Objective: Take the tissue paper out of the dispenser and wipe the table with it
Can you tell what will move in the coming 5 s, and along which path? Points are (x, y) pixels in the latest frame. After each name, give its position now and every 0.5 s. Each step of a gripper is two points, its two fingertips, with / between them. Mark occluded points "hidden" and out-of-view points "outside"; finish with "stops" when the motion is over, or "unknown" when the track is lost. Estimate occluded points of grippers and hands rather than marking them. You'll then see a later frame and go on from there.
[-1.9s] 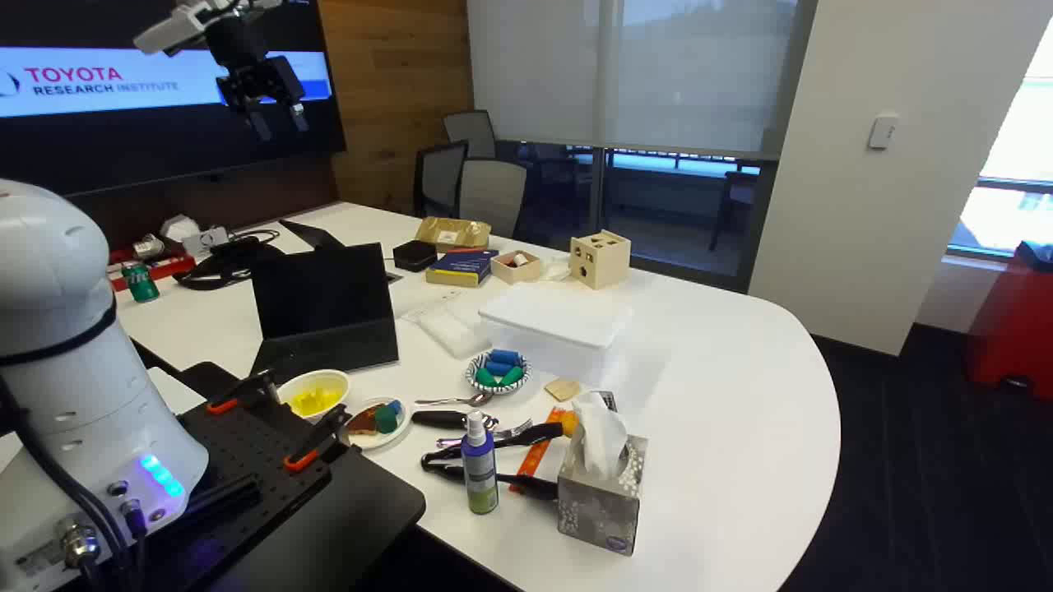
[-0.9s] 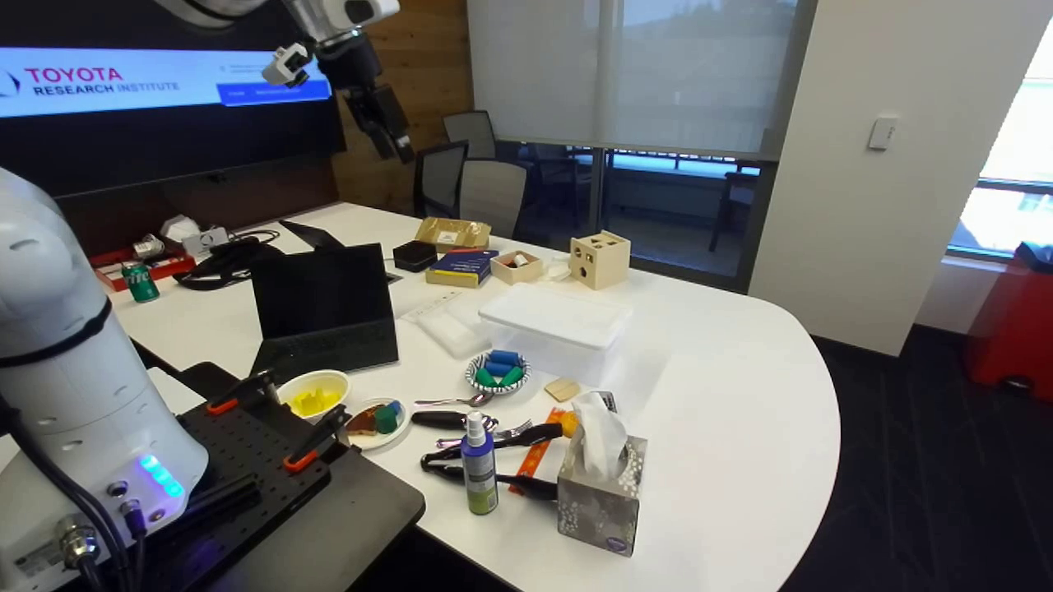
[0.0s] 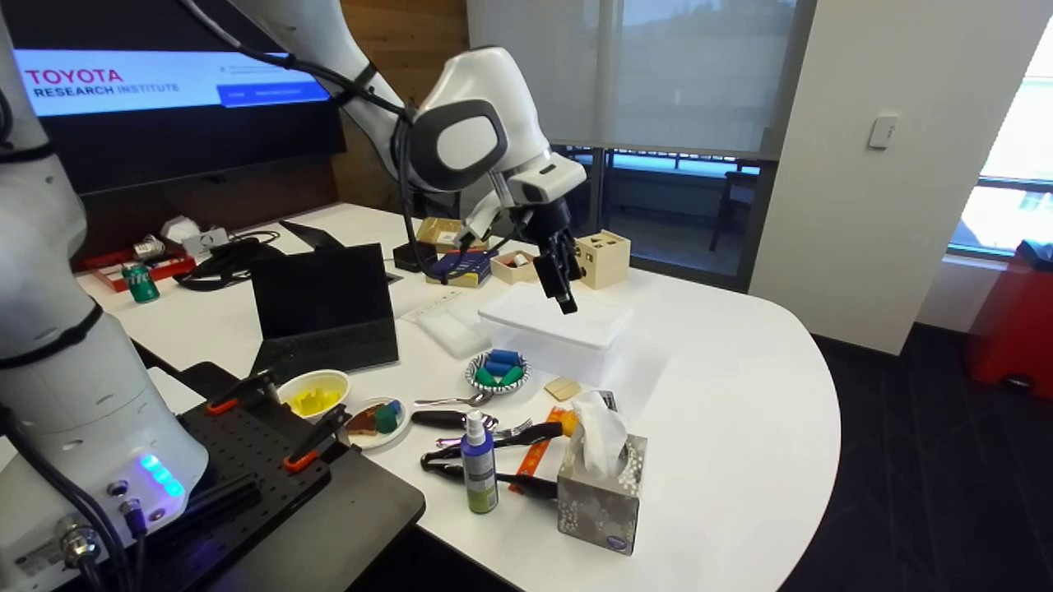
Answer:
white tissue paper: (601, 434) (601, 434) (601, 434) (601, 434) (603, 434) (605, 434) (604, 440) (605, 441) (604, 412) (593, 358) (574, 304)
gray patterned tissue box: (601, 492) (601, 492) (601, 492) (601, 492) (601, 492) (601, 492) (601, 492) (601, 492) (597, 480) (586, 446) (568, 397)
gripper: (573, 309)/(577, 279) (584, 369)/(609, 338) (559, 404)/(593, 376) (562, 425)/(600, 398) (564, 443)/(604, 418) (573, 441)/(614, 418) (585, 445)/(609, 432) (600, 439)/(601, 439) (624, 393)/(624, 393) (603, 299)/(603, 299) (570, 229)/(571, 229)

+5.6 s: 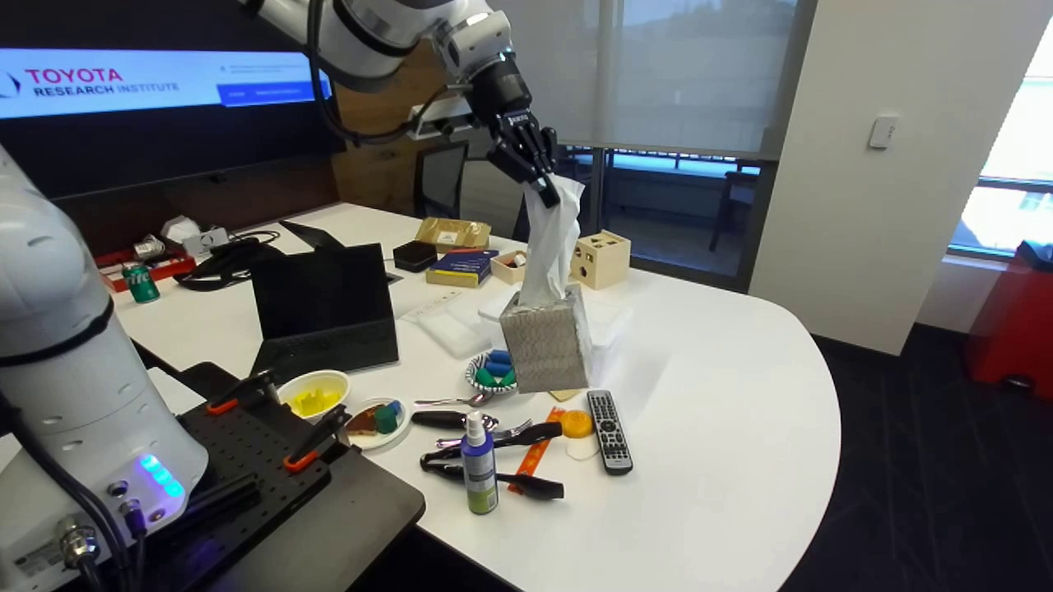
white tissue paper: (551, 238) (567, 290) (583, 342) (601, 391) (623, 429) (640, 437) (673, 446) (663, 426) (656, 407) (658, 396) (657, 378)
gray patterned tissue box: (546, 339) (562, 388) (577, 437) (591, 481) (602, 502) (613, 510) (661, 547) (644, 518) (630, 499) (631, 504) (632, 508)
gripper: (556, 203)/(557, 203) (562, 233)/(563, 233) (582, 305)/(582, 304) (601, 363)/(601, 362) (614, 407)/(614, 407) (648, 412)/(649, 411) (677, 409)/(677, 409) (670, 389)/(671, 388) (664, 387)/(665, 387) (653, 383)/(653, 383) (664, 329)/(664, 328)

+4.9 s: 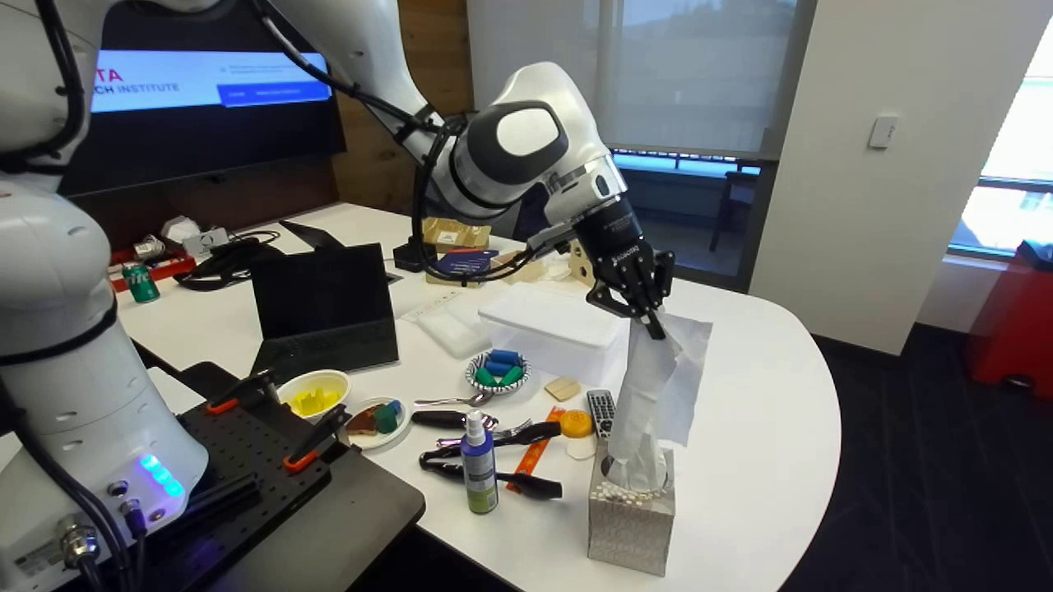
white tissue paper: (660, 386) (640, 323) (542, 305) (452, 316) (438, 346) (441, 373) (431, 382) (431, 360) (430, 366) (428, 380) (413, 381)
gripper: (663, 336)/(663, 335) (650, 278)/(650, 278) (542, 263)/(542, 263) (448, 278)/(448, 278) (443, 328)/(443, 328) (462, 368)/(462, 367) (441, 382)/(441, 382) (433, 365)/(433, 365) (450, 356)/(450, 356) (446, 379)/(446, 379) (424, 379)/(424, 378)

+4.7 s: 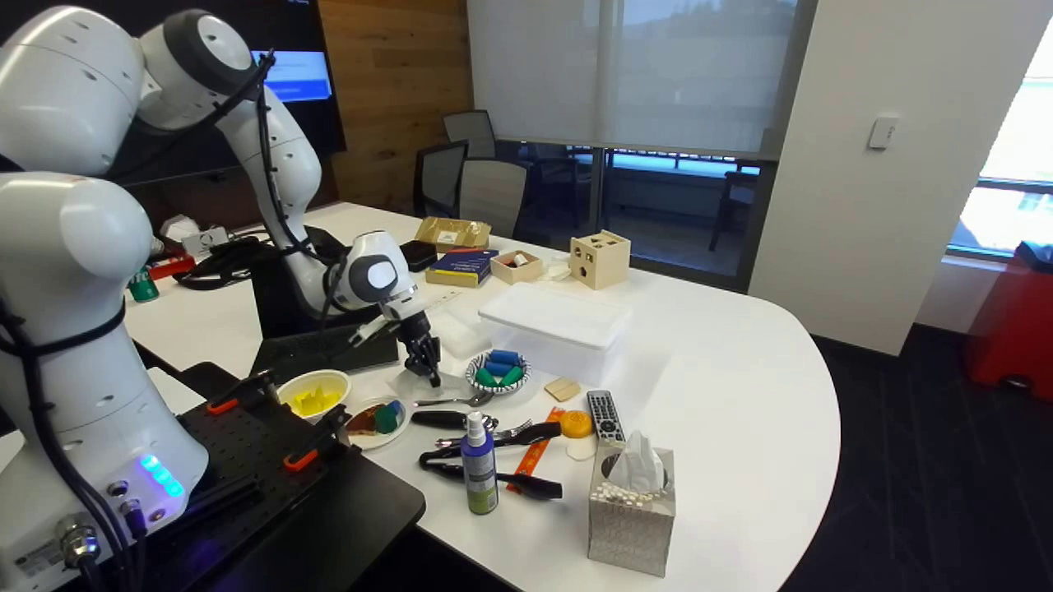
white tissue paper: (428, 385) (406, 379) (422, 365) (428, 372) (433, 382) (436, 382) (438, 379) (431, 376) (412, 369) (476, 345) (584, 351)
gripper: (439, 382)/(439, 382) (420, 374)/(420, 374) (443, 357)/(443, 357) (469, 373)/(469, 373) (454, 387)/(454, 387) (436, 380)/(436, 379) (450, 375)/(450, 375) (459, 378)/(459, 378) (428, 367)/(428, 366) (479, 321)/(479, 320) (594, 302)/(594, 302)

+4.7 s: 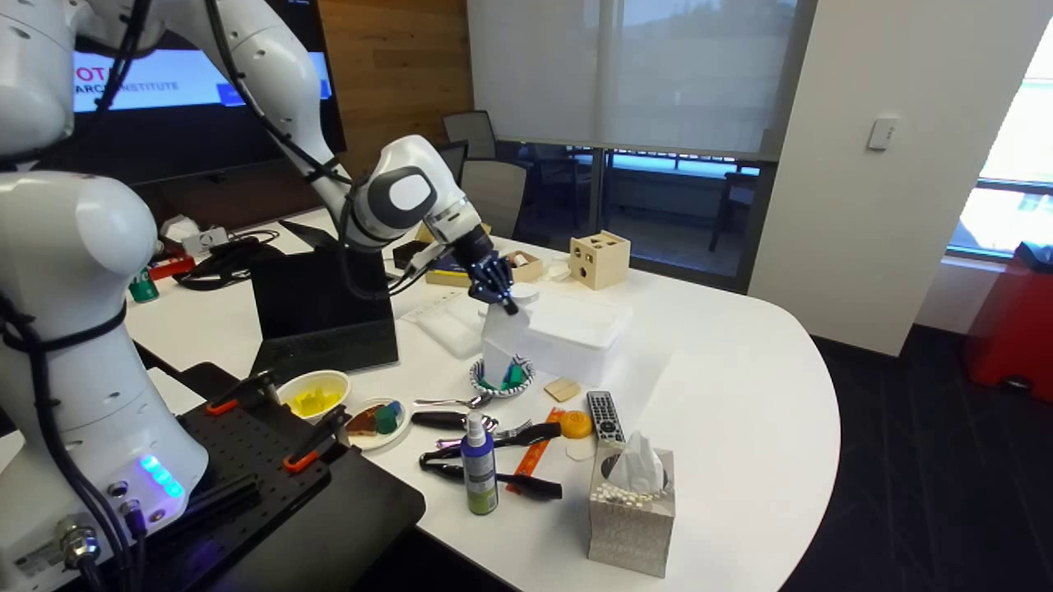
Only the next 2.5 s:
white tissue paper: (505, 337) (624, 358) (679, 388) (701, 423) (697, 457) (693, 491)
gripper: (516, 309)/(517, 309) (636, 312)/(636, 311) (706, 365)/(707, 365) (708, 378)/(708, 377) (666, 401)/(683, 388) (594, 364)/(633, 337)

